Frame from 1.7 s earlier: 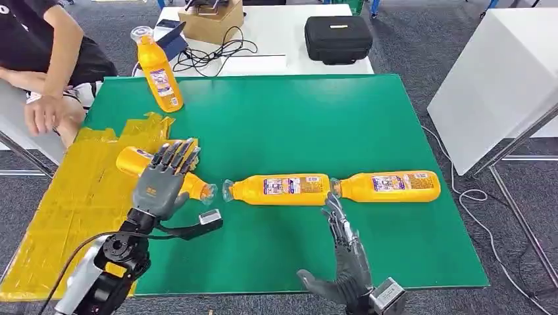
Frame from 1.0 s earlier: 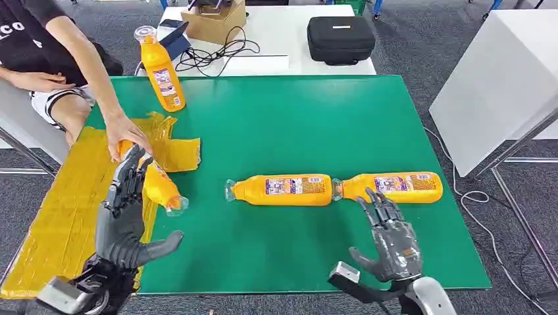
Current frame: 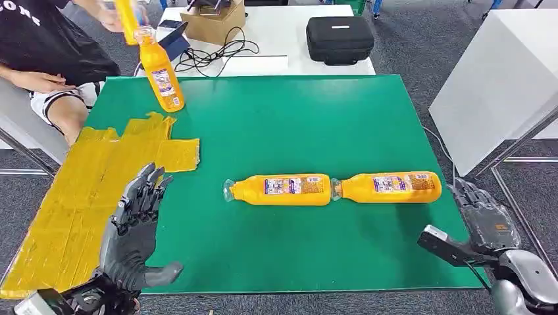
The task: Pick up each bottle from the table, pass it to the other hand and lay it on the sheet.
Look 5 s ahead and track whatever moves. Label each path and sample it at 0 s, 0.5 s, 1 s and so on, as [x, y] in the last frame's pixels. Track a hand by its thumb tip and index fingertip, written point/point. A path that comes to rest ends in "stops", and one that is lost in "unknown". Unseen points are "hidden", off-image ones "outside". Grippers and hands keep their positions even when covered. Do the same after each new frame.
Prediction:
orange juice bottle: [127, 10] [163, 35] [191, 54] stops
orange juice bottle: [389, 187] [389, 187] [388, 186] [386, 179] [385, 176] [385, 177] [385, 178] [377, 180] [375, 182] [372, 184] [370, 190]
orange juice bottle: [280, 190] [280, 190] [280, 190] [280, 190] [280, 190] [280, 190] [280, 190] [271, 191] [269, 191] [266, 191] [261, 192]
left robot hand: [180, 266]/[162, 169] [181, 261]/[161, 167] [182, 254]/[162, 163] [186, 240]/[169, 154] [190, 233]/[175, 151] [194, 232]/[180, 152] [199, 231]/[186, 154] [199, 236]/[185, 162] [200, 232]/[186, 162] [201, 227]/[187, 161] [199, 220]/[187, 156]
right robot hand: [445, 239]/[448, 185] [435, 212]/[438, 163] [423, 191]/[426, 146] [400, 196]/[403, 152] [392, 200]/[393, 156] [394, 202]/[393, 158] [396, 204]/[392, 159] [391, 204]/[382, 160] [392, 206]/[379, 162] [394, 209]/[378, 164] [397, 213]/[376, 168]
human hand on the right: [112, 16]/[123, 30] [147, 38]/[158, 57] [162, 60]/[174, 81] [95, 80]/[114, 97] [72, 89]/[90, 104] [77, 92]/[91, 106] [82, 94]/[92, 107] [80, 94]/[92, 106] [83, 92]/[95, 104] stops

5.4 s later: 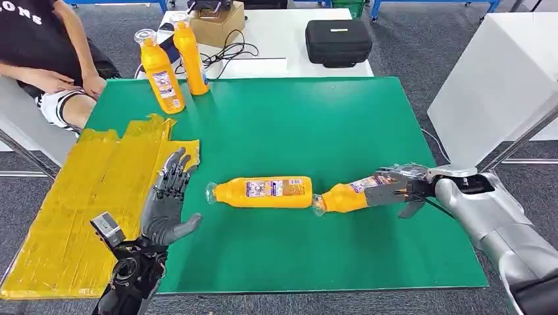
orange juice bottle: [370, 191] [369, 196] [369, 199] [369, 199] [369, 199] [368, 199] [367, 204] [365, 202] [362, 198] [359, 194] [369, 190]
orange juice bottle: [261, 192] [261, 192] [261, 192] [261, 192] [261, 192] [261, 192] [260, 192] [258, 192] [255, 192] [251, 192] [249, 192]
left robot hand: [200, 217]/[189, 156] [198, 218]/[186, 159] [196, 219]/[183, 162] [197, 219]/[185, 163] [199, 214]/[187, 160] [205, 207]/[194, 156] [211, 202]/[199, 153] [213, 204]/[201, 156] [214, 209]/[202, 162] [215, 215]/[202, 167] [208, 226]/[194, 180]
right robot hand: [400, 216]/[378, 171] [395, 203]/[372, 158] [393, 194]/[368, 149] [400, 202]/[375, 157] [407, 212]/[383, 167] [405, 219]/[386, 175] [399, 223]/[382, 180] [386, 219]/[372, 181] [379, 217]/[370, 179] [372, 215]/[370, 177] [384, 217]/[389, 174]

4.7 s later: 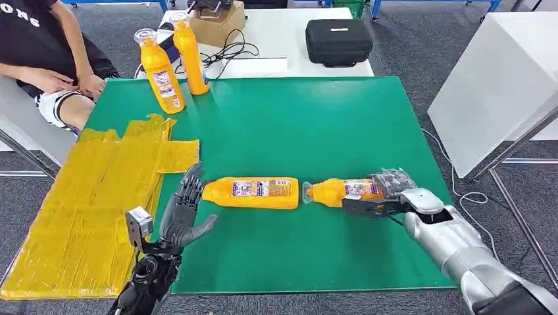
orange juice bottle: [357, 192] [371, 190] [356, 194] [316, 193] [295, 191] [253, 219] [245, 228] [252, 219] [265, 196] [270, 180] [264, 174]
left robot hand: [215, 217]/[202, 170] [207, 231]/[194, 185] [221, 237]/[212, 188] [236, 239]/[234, 183] [245, 249]/[244, 185] [239, 245]/[243, 175] [236, 242]/[242, 170] [238, 230]/[238, 165] [229, 214]/[223, 163] [230, 210]/[225, 163] [231, 207]/[226, 164]
right robot hand: [370, 214]/[371, 176] [386, 220]/[393, 172] [366, 225]/[377, 170] [331, 226]/[334, 171] [312, 224]/[314, 171] [271, 252]/[273, 198] [255, 265]/[268, 217] [259, 254]/[276, 208] [265, 230]/[288, 187] [271, 213]/[293, 175] [268, 208]/[288, 170]

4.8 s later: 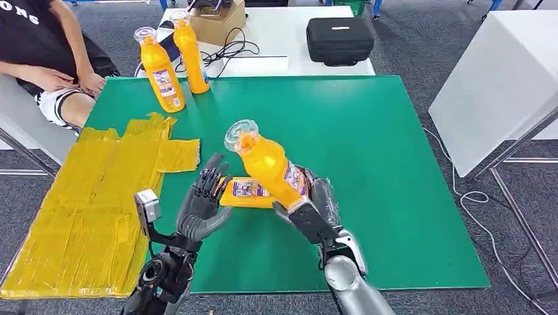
orange juice bottle: [273, 170] [252, 181] [230, 192] [220, 203] [218, 208] [218, 212] [204, 214] [165, 200] [159, 179] [154, 169] [146, 162]
left robot hand: [231, 207]/[226, 164] [231, 207]/[225, 164] [231, 207]/[224, 164] [230, 216]/[226, 166] [232, 222]/[233, 176] [234, 225]/[232, 189] [222, 224]/[215, 191] [194, 212]/[179, 184] [179, 195]/[186, 167] [168, 187]/[188, 160] [156, 179]/[175, 146]
right robot hand: [274, 204]/[296, 167] [259, 215]/[277, 175] [244, 226]/[258, 182] [234, 240]/[247, 194] [233, 246]/[244, 200] [234, 254]/[243, 202] [236, 276]/[237, 202] [247, 286]/[253, 212] [257, 291]/[265, 217] [262, 294]/[271, 220] [263, 296]/[273, 223]

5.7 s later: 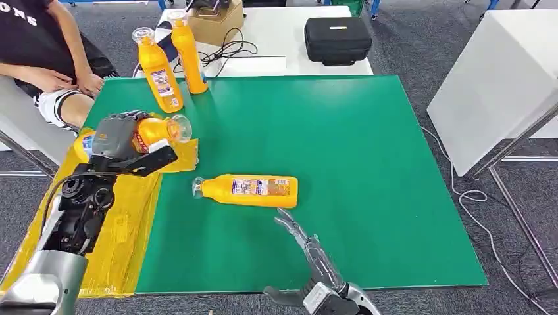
orange juice bottle: [130, 139] [129, 149] [147, 141] [165, 134] [184, 116] [176, 122] [150, 119] [110, 97] [80, 37] [148, 51] [163, 54]
left robot hand: [138, 156]/[149, 115] [139, 164]/[155, 125] [151, 165]/[160, 130] [163, 167]/[164, 134] [173, 175]/[173, 145] [189, 162]/[181, 125] [184, 172]/[167, 103] [190, 222]/[183, 126] [195, 222]/[185, 127] [197, 226]/[188, 131] [201, 227]/[192, 130]
right robot hand: [265, 290]/[276, 218] [261, 287]/[271, 216] [260, 285]/[270, 215] [259, 284]/[268, 214] [259, 283]/[268, 213] [273, 260]/[284, 199] [314, 200]/[318, 159] [319, 182]/[323, 134] [316, 180]/[313, 136] [289, 184]/[275, 139] [260, 194]/[240, 150]
human hand on the right: [78, 85]/[93, 97] [78, 85]/[93, 97] [78, 85]/[93, 97] [78, 85]/[93, 97] [61, 78]/[73, 88] [112, 114]/[133, 101] [98, 113]/[124, 104] [87, 95]/[107, 87] [85, 45]/[98, 52] [133, 57]/[144, 68] [125, 66]/[135, 81]

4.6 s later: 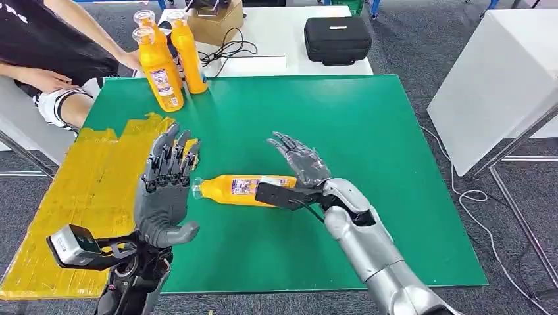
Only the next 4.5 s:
orange juice bottle: [161, 54] [163, 54] [163, 54] [163, 54] [163, 54] [163, 54] [138, 47] [116, 39] [105, 35] [123, 39]
orange juice bottle: [248, 190] [248, 190] [248, 190] [248, 190] [247, 190] [246, 193] [248, 192] [250, 188] [251, 183] [255, 165]
left robot hand: [197, 227]/[188, 132] [202, 226]/[192, 129] [204, 222]/[192, 125] [205, 222]/[194, 125] [208, 221]/[198, 125] [214, 219]/[204, 123] [220, 216]/[212, 123] [223, 216]/[214, 125] [223, 217]/[212, 128] [221, 219]/[209, 131]
right robot hand: [284, 185]/[268, 140] [260, 195]/[240, 151] [262, 199]/[244, 155] [266, 205]/[251, 158] [268, 213]/[258, 166] [273, 221]/[270, 175] [278, 221]/[279, 179] [280, 217]/[282, 178] [281, 214]/[282, 173] [284, 204]/[285, 160]
human hand on the right: [142, 59]/[153, 71] [108, 75]/[118, 88] [58, 100]/[67, 111] [58, 99]/[67, 109] [56, 88]/[67, 99] [73, 44]/[86, 50] [91, 19]/[104, 14] [83, 15]/[98, 8] [73, 4]/[89, 2] [91, 5]/[106, 1]
human hand on the left: [71, 80]/[77, 87] [67, 79]/[72, 89] [63, 78]/[64, 91] [64, 78]/[65, 91] [61, 77]/[65, 89] [63, 78]/[68, 88] [68, 83]/[73, 90] stops

